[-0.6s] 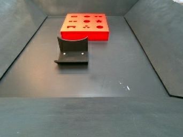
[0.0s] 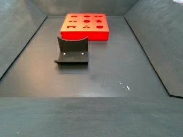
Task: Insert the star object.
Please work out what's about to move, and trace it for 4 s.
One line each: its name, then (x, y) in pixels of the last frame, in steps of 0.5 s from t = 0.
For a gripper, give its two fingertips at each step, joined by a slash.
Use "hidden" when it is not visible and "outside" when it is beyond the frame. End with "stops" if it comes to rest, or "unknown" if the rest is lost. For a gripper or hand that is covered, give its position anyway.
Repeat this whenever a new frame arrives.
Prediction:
red star peg: hidden hidden hidden (96, 8) (97, 9) (99, 11) (99, 12) (98, 13) (98, 14)
robot gripper: outside outside outside (91, 3)/(99, 4) (93, 5)/(101, 6) (94, 7)/(102, 8) (94, 9)/(102, 9) (94, 11)/(102, 11) (94, 13)/(102, 13)

